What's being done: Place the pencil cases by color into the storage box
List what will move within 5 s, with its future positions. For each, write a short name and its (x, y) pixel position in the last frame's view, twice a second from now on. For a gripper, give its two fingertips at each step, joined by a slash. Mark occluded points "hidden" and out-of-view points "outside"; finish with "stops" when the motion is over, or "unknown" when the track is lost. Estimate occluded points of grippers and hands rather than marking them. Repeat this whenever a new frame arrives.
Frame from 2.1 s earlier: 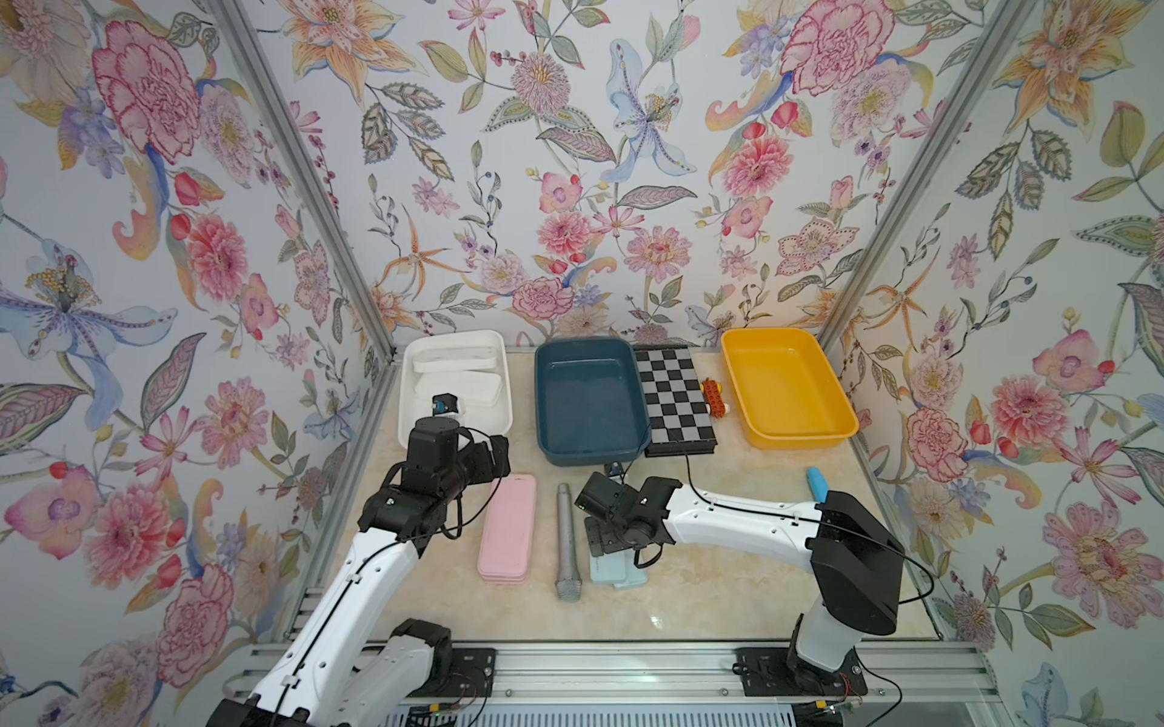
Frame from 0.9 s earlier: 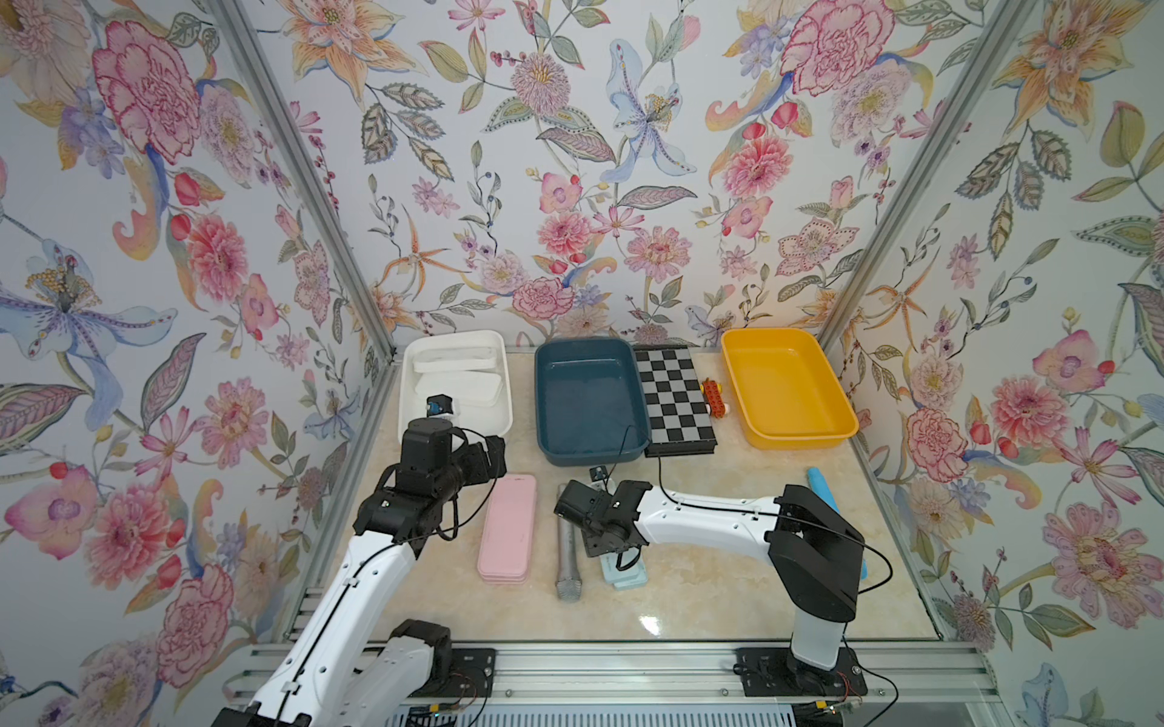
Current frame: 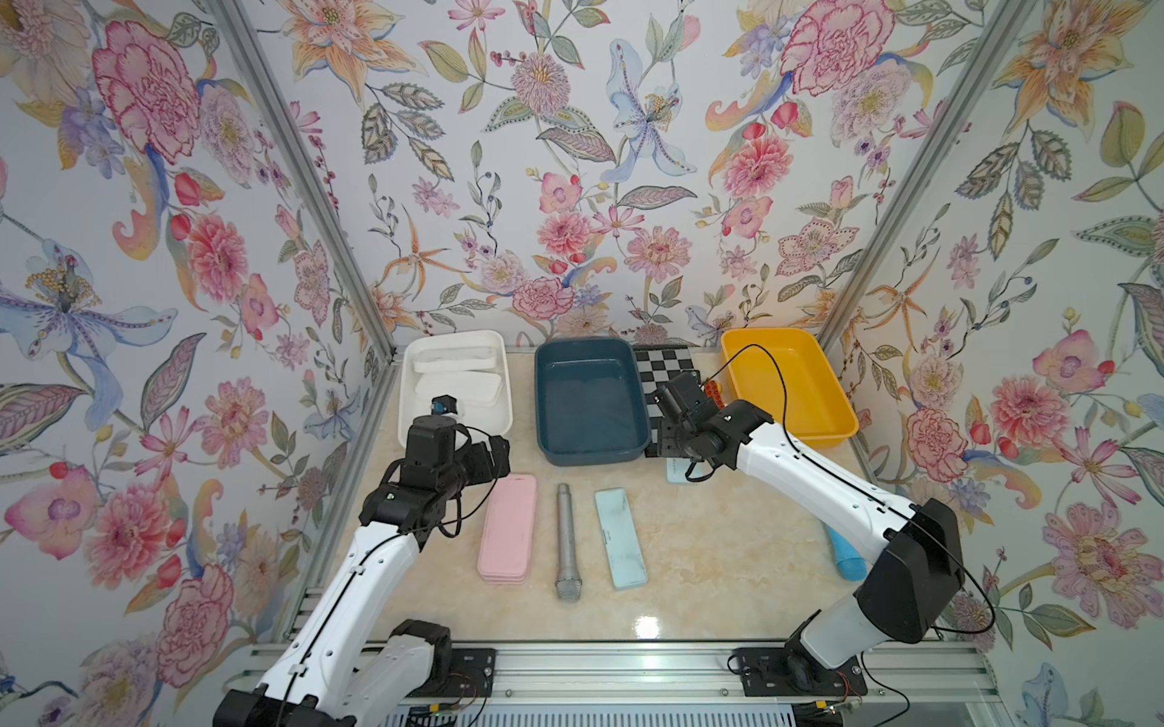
light blue pencil case: (684, 431) (738, 389) (780, 367) (782, 371) (780, 377) stops
robot's left gripper: (461, 453)/(507, 445) (499, 442)/(544, 439) (551, 425)/(594, 432) (576, 429)/(617, 440) (578, 427)/(618, 439) (577, 427)/(618, 439) (564, 426)/(605, 438) (505, 440)/(550, 448) (488, 502)/(536, 506) (485, 514)/(532, 520) (488, 520)/(534, 527)
robot's right gripper: (666, 437)/(699, 437) (731, 383)/(761, 391) (770, 366)/(797, 377) (765, 376)/(790, 387) (768, 374)/(793, 385) (759, 378)/(796, 393) (762, 366)/(800, 381) (738, 331)/(784, 341) (675, 387)/(720, 387) (664, 398)/(709, 396) (659, 414)/(703, 411)

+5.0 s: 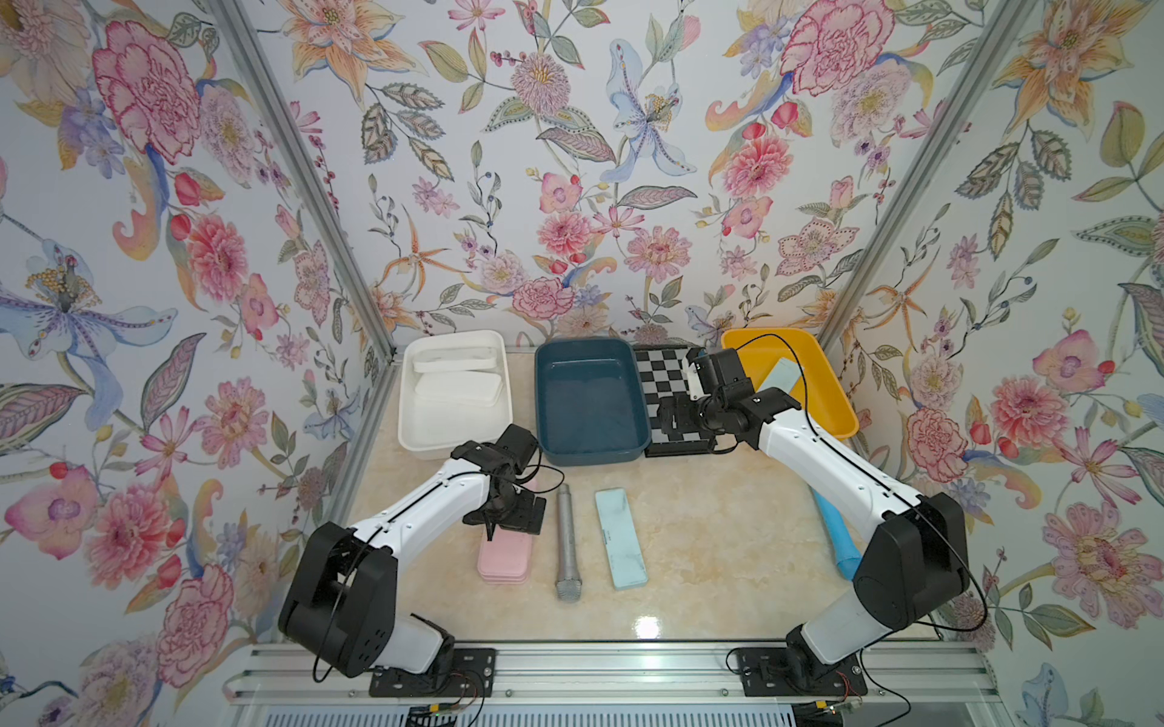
pink pencil case: (507, 525) (507, 525) (507, 525) (511, 525) (518, 511) (534, 492) (559, 475) (571, 465) (573, 461) (576, 456) (574, 437)
robot's left gripper: (488, 520)/(535, 527) (486, 522)/(533, 528) (486, 522)/(533, 529) (490, 527)/(535, 532) (492, 509)/(537, 514) (513, 483)/(557, 495) (543, 467)/(583, 484) (557, 457)/(596, 476) (558, 451)/(597, 471) (564, 450)/(603, 469) (561, 432)/(600, 451)
robot's right gripper: (659, 414)/(703, 411) (659, 417)/(703, 413) (657, 415)/(701, 412) (658, 416)/(702, 412) (649, 418)/(691, 415) (623, 413)/(655, 414) (596, 422)/(620, 427) (580, 436)/(598, 440) (578, 434)/(584, 437) (585, 429)/(591, 434) (583, 406)/(588, 411)

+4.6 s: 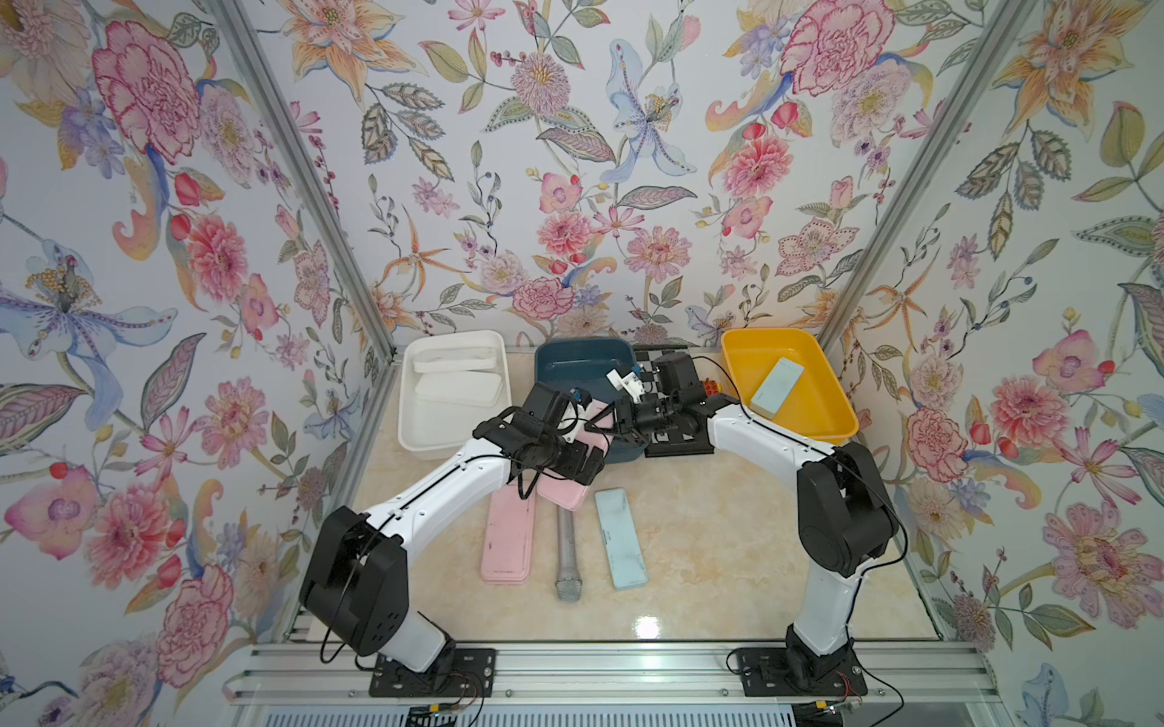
pink pencil case: (577, 454) (574, 433) (574, 416) (613, 378) (606, 381) (592, 399) (586, 408) stops
robot's left gripper: (565, 448)/(604, 467) (558, 428)/(599, 447) (552, 427)/(593, 445) (548, 457)/(587, 480) (524, 436)/(566, 457) (504, 406)/(548, 421) (505, 406)/(549, 420) (506, 408)/(549, 421) (506, 408)/(549, 420) (504, 415)/(547, 425) (493, 417)/(537, 423)
robot's right gripper: (586, 426)/(591, 431) (582, 401)/(586, 406) (579, 389)/(585, 394) (631, 347)/(638, 351) (613, 356)/(621, 360) (595, 380)/(604, 384) (589, 381)/(603, 388) (575, 383)/(604, 394) (580, 393)/(613, 399) (597, 405)/(638, 396) (604, 511)/(648, 497)

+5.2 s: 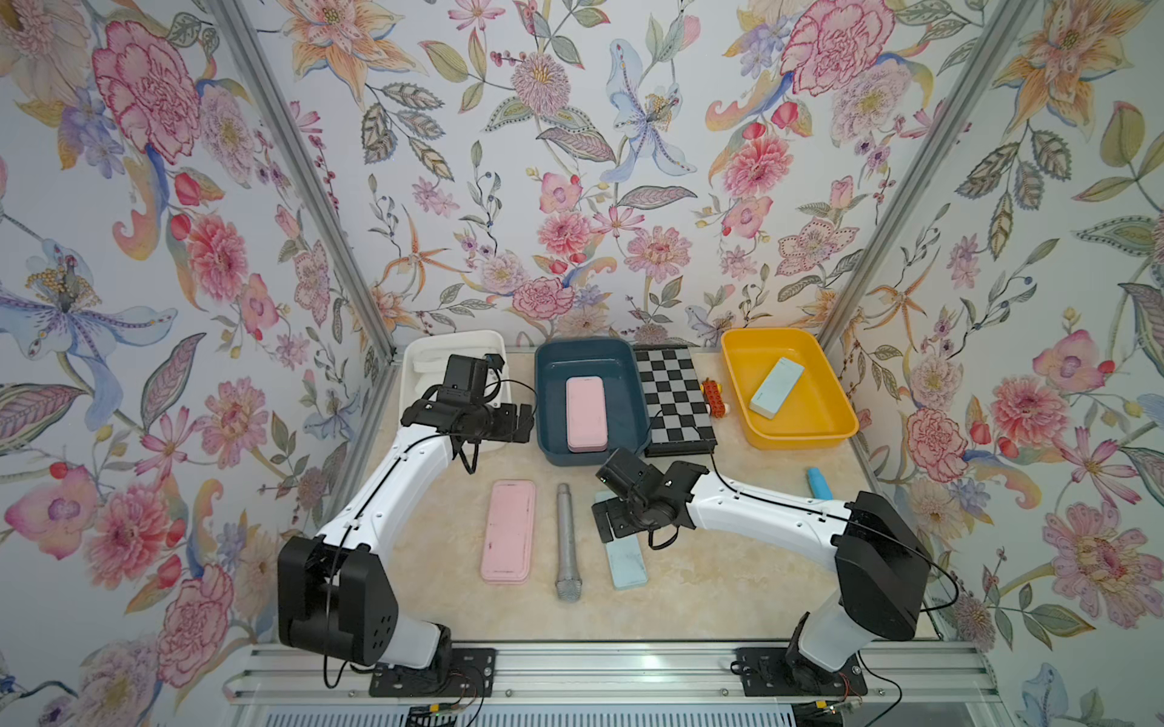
light blue pencil case: (620, 538) (620, 538) (618, 538) (633, 515) (695, 425) (766, 366) (782, 362) (777, 373) (777, 380) stops
robot's left gripper: (488, 419)/(532, 422) (492, 422)/(535, 425) (492, 422)/(535, 425) (492, 422)/(535, 425) (492, 422)/(536, 426) (494, 423)/(537, 426) (494, 427)/(536, 429) (491, 428)/(533, 429) (489, 427)/(531, 429) (489, 427)/(531, 429) (507, 438)/(552, 444)
robot's right gripper: (600, 524)/(645, 511) (601, 553)/(646, 539) (604, 558)/(636, 548) (614, 542)/(644, 532) (687, 437)/(721, 438) (752, 376)/(780, 384) (764, 361)/(789, 371) (759, 375)/(783, 386) (760, 384)/(788, 397) (759, 382)/(797, 399) (765, 364)/(806, 382)

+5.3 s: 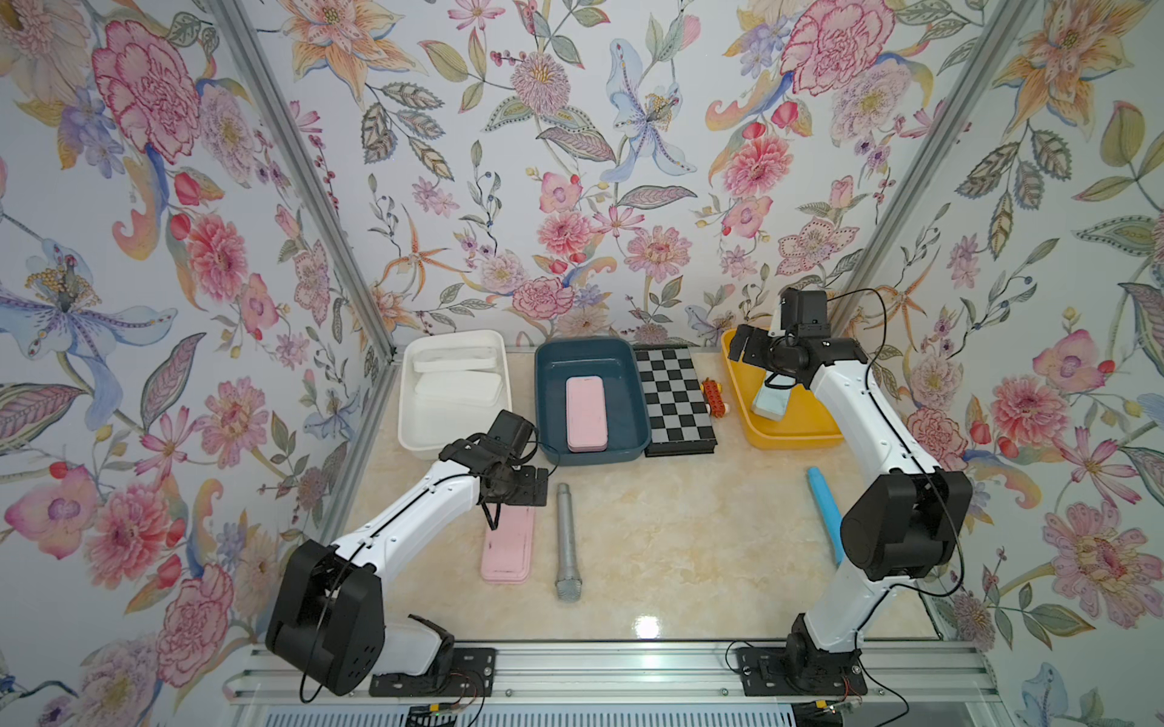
pink pencil case: (509, 531) (509, 531) (509, 531) (509, 531) (509, 531) (509, 531) (516, 522) (535, 463) (556, 454) (566, 453) (570, 454)
robot's left gripper: (495, 492)/(541, 493) (485, 511)/(532, 513) (485, 512)/(531, 515) (495, 529)/(542, 533) (486, 543)/(534, 546) (485, 551)/(532, 554) (494, 538)/(538, 542) (509, 480)/(553, 492) (529, 470)/(570, 487) (539, 466)/(578, 485) (543, 467)/(581, 486)
robot's right gripper: (733, 344)/(777, 357) (702, 374)/(747, 381) (694, 381)/(738, 387) (691, 386)/(735, 391) (688, 390)/(732, 395) (687, 394)/(730, 399) (684, 396)/(727, 401) (646, 407)/(680, 412) (610, 403)/(635, 410) (580, 414)/(599, 421) (565, 430)/(577, 435)

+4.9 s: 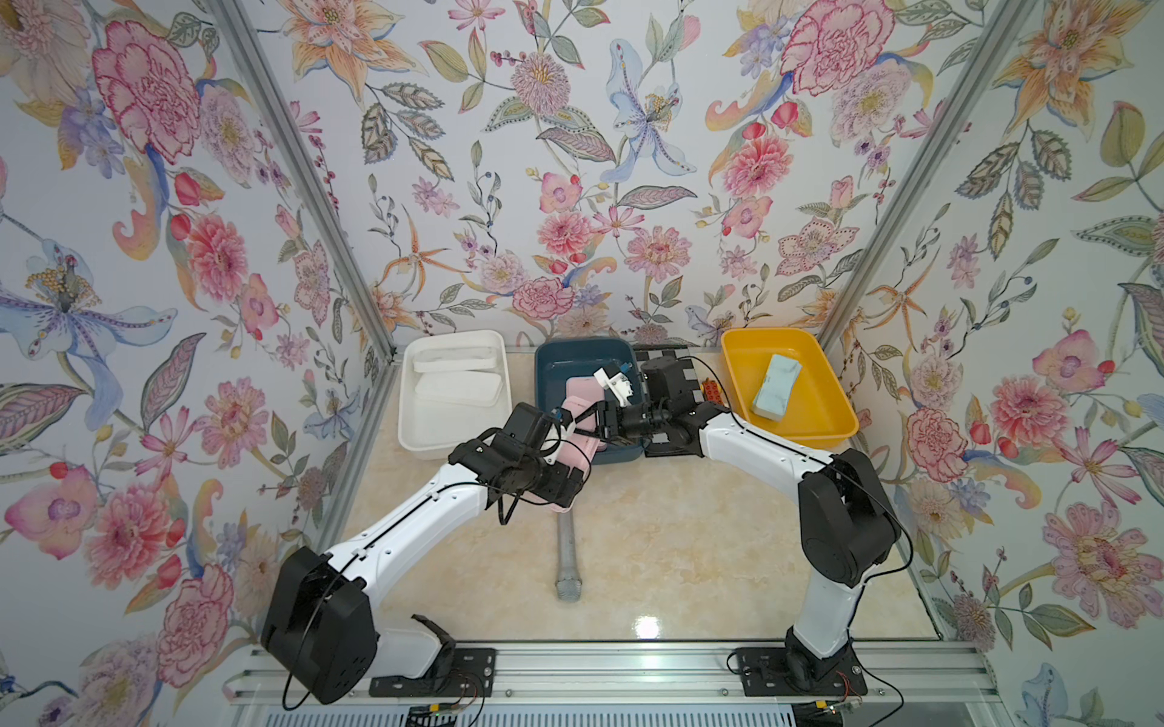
pink pencil case: (569, 454) (575, 452) (575, 446) (573, 437) (582, 398) (590, 380) (587, 380) (587, 398) (582, 407) (582, 409) (575, 414)
robot's left gripper: (542, 467)/(581, 486) (545, 462)/(585, 482) (550, 456)/(590, 476) (545, 447)/(586, 467) (543, 438)/(585, 458) (531, 438)/(573, 458) (511, 425)/(555, 440) stops
robot's right gripper: (568, 427)/(581, 433) (565, 427)/(574, 432) (570, 416)/(578, 420) (573, 408)/(578, 411) (581, 379)/(586, 383) (598, 353)/(605, 357) (591, 359)/(599, 363) (590, 375)/(598, 379) (587, 374)/(602, 383) (592, 368)/(611, 378) (602, 338)/(636, 346)

